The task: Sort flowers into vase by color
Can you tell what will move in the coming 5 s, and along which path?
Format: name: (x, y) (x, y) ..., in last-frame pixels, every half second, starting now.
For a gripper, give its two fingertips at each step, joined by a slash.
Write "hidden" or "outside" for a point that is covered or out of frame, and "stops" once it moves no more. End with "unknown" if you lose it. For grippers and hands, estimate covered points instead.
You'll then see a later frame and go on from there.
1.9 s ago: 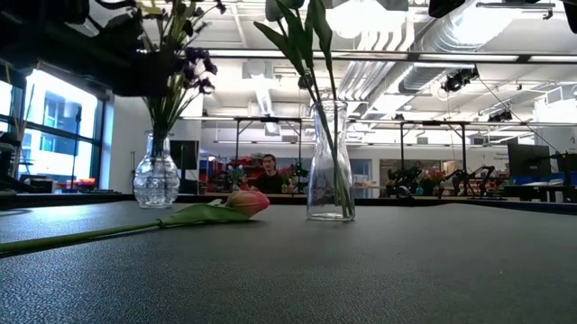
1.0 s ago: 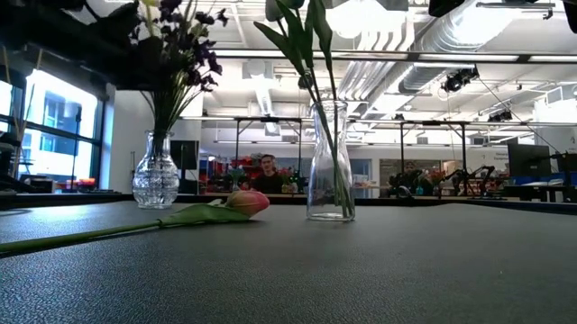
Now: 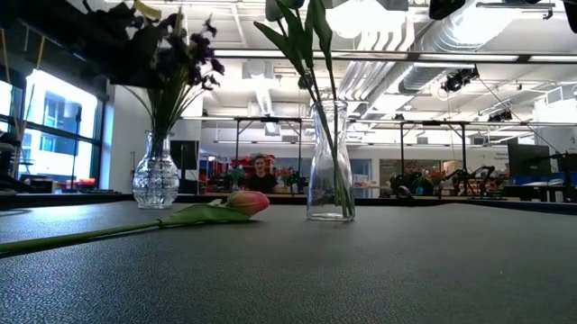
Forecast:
pink tulip with green stem: (171, 219) (171, 219) (171, 219) (171, 219) (171, 219) (171, 219) (171, 219) (171, 219) (180, 218) (188, 193) (200, 89)
left gripper: (162, 86)/(173, 79) (162, 91)/(172, 81) (154, 86)/(160, 75) (124, 64)/(137, 54) (83, 30)/(105, 24) (65, 28)/(85, 25) (98, 111)/(109, 108) (152, 199)/(171, 197) (167, 215)/(180, 212) (181, 201)/(189, 197) (218, 80)/(230, 76)
right gripper: (431, 17)/(440, 19) (431, 20)/(440, 22) (431, 20)/(440, 22) (431, 21)/(440, 23) (431, 22)/(440, 24) (431, 23)/(440, 25) (431, 23)/(440, 25) (431, 25)/(440, 27) (432, 19)/(441, 21) (434, 16)/(444, 18) (439, 33)/(451, 34)

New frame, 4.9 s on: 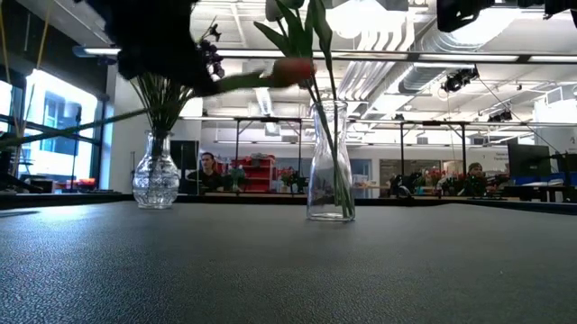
pink tulip with green stem: (191, 95) (236, 61) (303, 85) (310, 87) (330, 78) (357, 67) (354, 62) (345, 60) (342, 66) (339, 72) (338, 78)
left gripper: (204, 96)/(215, 92) (275, 16)/(293, 11) outside outside outside (303, 70)/(310, 59) (297, 71)/(306, 58) (291, 71)/(301, 57) (292, 69)/(303, 55) stops
right gripper: (439, 29)/(451, 31) (438, 50)/(453, 47) (434, 31)/(447, 30) outside outside outside outside outside outside outside (336, 23)/(343, 17)

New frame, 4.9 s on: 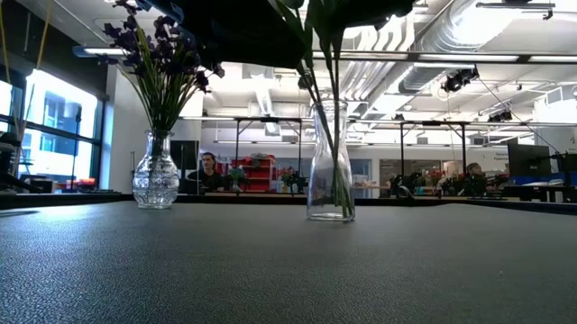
pink tulip with green stem: (337, 76) (343, 82) (349, 87) (349, 93) stops
left gripper: (296, 67)/(305, 52) (296, 67)/(305, 52) (296, 67)/(305, 52) (294, 69)/(304, 54) (288, 76)/(300, 59) (288, 76)/(300, 59) (290, 73)/(301, 59) (290, 75)/(301, 61) (289, 76)/(300, 64) (273, 89)/(281, 81) (259, 110)/(266, 103)
right gripper: (332, 23)/(339, 18) (351, 22)/(357, 14) (369, 20)/(375, 10) (393, 29)/(408, 9) (436, 72)/(444, 63) (445, 112)/(451, 103) (429, 90)/(447, 92) (415, 78)/(446, 87) (406, 78)/(445, 87) (400, 86)/(446, 88) (399, 97)/(445, 103)

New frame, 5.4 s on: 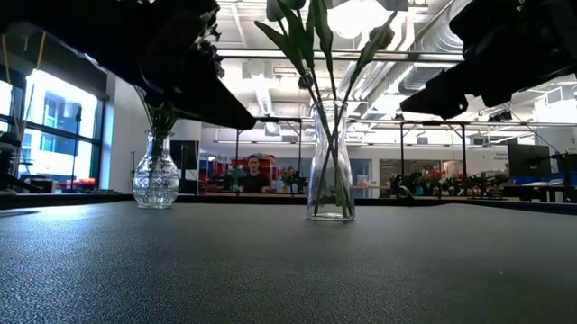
pink tulip with green stem: (349, 97) (349, 97) (348, 97) (348, 99) (417, 81) (448, 91) (454, 101) (458, 108) (460, 114) stops
smooth clear glass vase: (331, 164) (331, 164) (331, 164) (334, 164) (398, 148) (436, 157) (445, 165) (450, 172) (453, 176) stops
left gripper: (249, 129)/(256, 121) (250, 129)/(258, 120) (251, 129)/(259, 120) (251, 129)/(259, 120) (251, 129)/(259, 120) (253, 130)/(262, 122) (214, 122)/(222, 114) (164, 112)/(172, 103) (121, 121)/(127, 111) (96, 154)/(106, 144) (101, 152)/(115, 141)
right gripper: (400, 106)/(444, 118) (363, 122)/(410, 133) (325, 132)/(365, 144) (316, 132)/(340, 142) (380, 123)/(394, 127) (414, 138)/(428, 139) (424, 148)/(439, 146) (429, 154)/(446, 152) (434, 148)/(459, 146) (448, 145)/(471, 151) (453, 141)/(469, 156)

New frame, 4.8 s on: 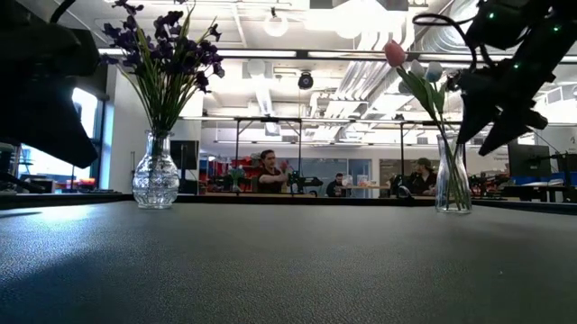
left gripper: (85, 167)/(97, 157) (126, 129)/(142, 118) (136, 138)/(140, 104) (145, 148)/(137, 90) (150, 143)/(132, 88) (153, 140)/(127, 89) (149, 144)/(126, 103) (149, 147)/(129, 110) (165, 152)/(147, 121) (174, 146)/(160, 133) (171, 144)/(158, 137)
right gripper: (458, 143)/(480, 154) (446, 137)/(453, 159) (432, 149)/(438, 162) (417, 162)/(423, 164) (414, 157)/(420, 160) (412, 153)/(417, 156) (410, 151)/(415, 155) (405, 143)/(409, 146) stops

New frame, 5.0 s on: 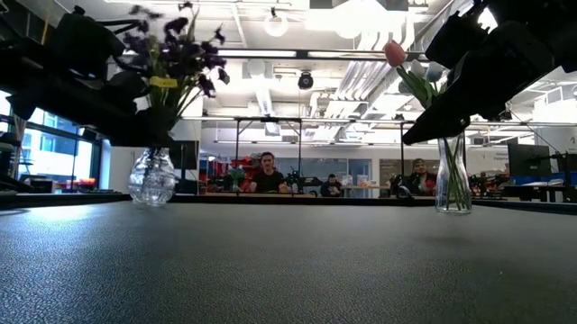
round patterned glass vase: (153, 170) (139, 173) (139, 174) (140, 176) (133, 176) (126, 175) (135, 175) stops
bunch of purple flowers: (170, 77) (156, 91) (153, 91) (151, 91) (143, 89) (136, 87) (147, 89) stops
left gripper: (171, 144)/(158, 137) (160, 148)/(135, 147) (160, 156)/(131, 153) (160, 163)/(128, 160) (154, 166)/(119, 163) (148, 163)/(113, 160) (162, 151)/(124, 152) (159, 149)/(127, 149) (161, 145)/(139, 143) (157, 149)/(138, 148) (153, 154)/(136, 153)

